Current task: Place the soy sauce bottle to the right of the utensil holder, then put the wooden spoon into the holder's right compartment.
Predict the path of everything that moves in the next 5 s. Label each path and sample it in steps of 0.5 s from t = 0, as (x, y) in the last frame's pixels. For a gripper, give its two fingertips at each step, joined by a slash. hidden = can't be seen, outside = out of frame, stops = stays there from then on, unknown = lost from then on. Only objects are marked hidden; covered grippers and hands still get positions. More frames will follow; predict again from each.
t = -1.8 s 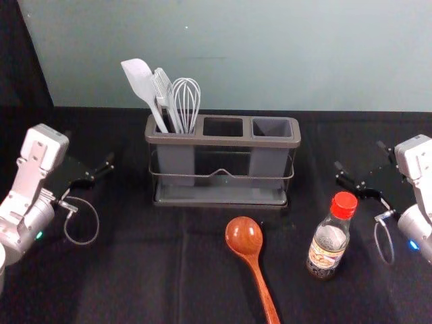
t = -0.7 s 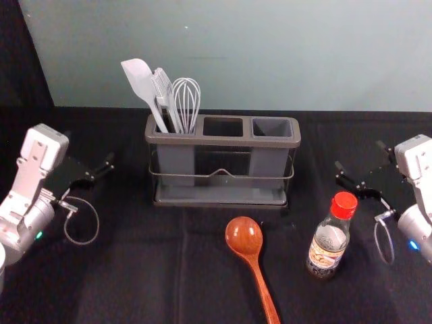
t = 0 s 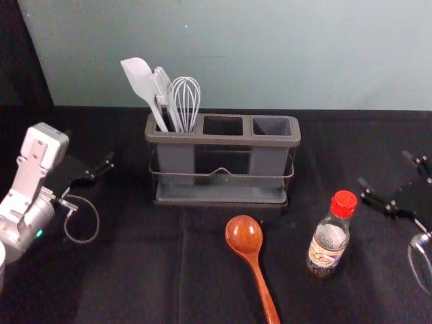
soy sauce bottle with red cap: (331, 238) (331, 238) (331, 238) (331, 238) (331, 238) (331, 238) (335, 230) (339, 210) (334, 187) (325, 169) (320, 161)
robot's right gripper: (362, 184)/(404, 158) (386, 208)/(427, 182) (363, 232)/(398, 202) (325, 214)/(360, 185) (308, 205)/(343, 178) (316, 201)/(339, 184) (323, 195)/(337, 184) (328, 176)/(341, 165) (324, 150)/(338, 140) (313, 136)/(326, 128) (310, 128)/(323, 120)

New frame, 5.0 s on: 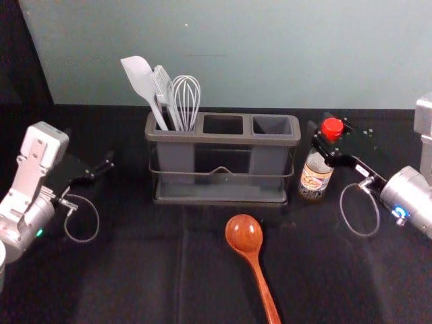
soy sauce bottle with red cap: (320, 161) (316, 156) (313, 158) stops
robot's right gripper: (310, 128)/(323, 120) (306, 123)/(319, 115) (302, 112)/(331, 96) (303, 127)/(340, 104) (283, 177)/(319, 147) (255, 219)/(287, 188) (251, 233)/(284, 202) (251, 232)/(284, 202) (251, 241)/(285, 211) (243, 253)/(280, 225) (238, 251)/(277, 230)

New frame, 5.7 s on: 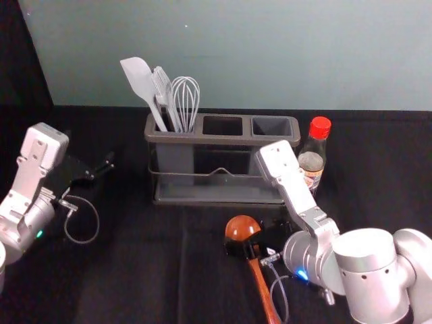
wooden spoon: (253, 263) (253, 263) (253, 263) (253, 263) (254, 263) (271, 265) (289, 268) (301, 266) (303, 263) (305, 250) (312, 221)
robot's right gripper: (227, 244)/(265, 224) (222, 245)/(258, 224) (221, 245)/(258, 224) (223, 246)/(259, 225) (226, 245)/(256, 227) (232, 246)/(262, 225) (251, 263)/(279, 236) (269, 255)/(298, 226) (271, 254)/(300, 225) (268, 238)/(299, 208) (279, 191)/(318, 160)

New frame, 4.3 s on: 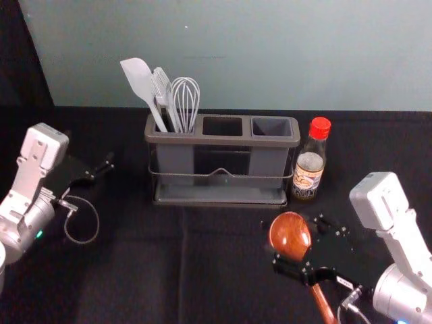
wooden spoon: (303, 263) (308, 232) (319, 205) (320, 201) (322, 183) (318, 123) (296, 82) (284, 63) (277, 74) (271, 87) (268, 112)
robot's right gripper: (269, 252)/(299, 223) (272, 208)/(307, 176) (287, 180)/(329, 150) (286, 181)/(328, 150) (294, 156)/(340, 126) (287, 102)/(335, 70) (265, 60)/(309, 27) (258, 30)/outside (247, 39)/(288, 10) (246, 69)/(285, 42) (245, 96)/(283, 70)

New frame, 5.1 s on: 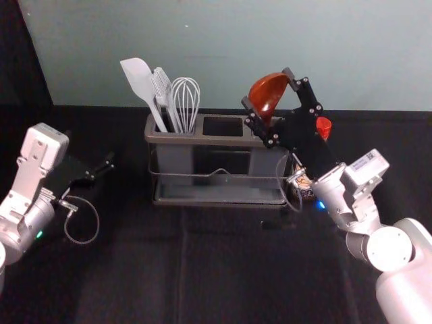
wooden spoon: (267, 117) (273, 129) (275, 135) (278, 142) stops
robot's right gripper: (245, 99)/(282, 72) (245, 104)/(288, 75) (260, 84)/(311, 53) (291, 138)/(344, 109) (352, 178)/(406, 156) (379, 169)/(429, 150) (364, 155)/(407, 134) (343, 133)/(383, 112) (330, 126)/(370, 107) stops

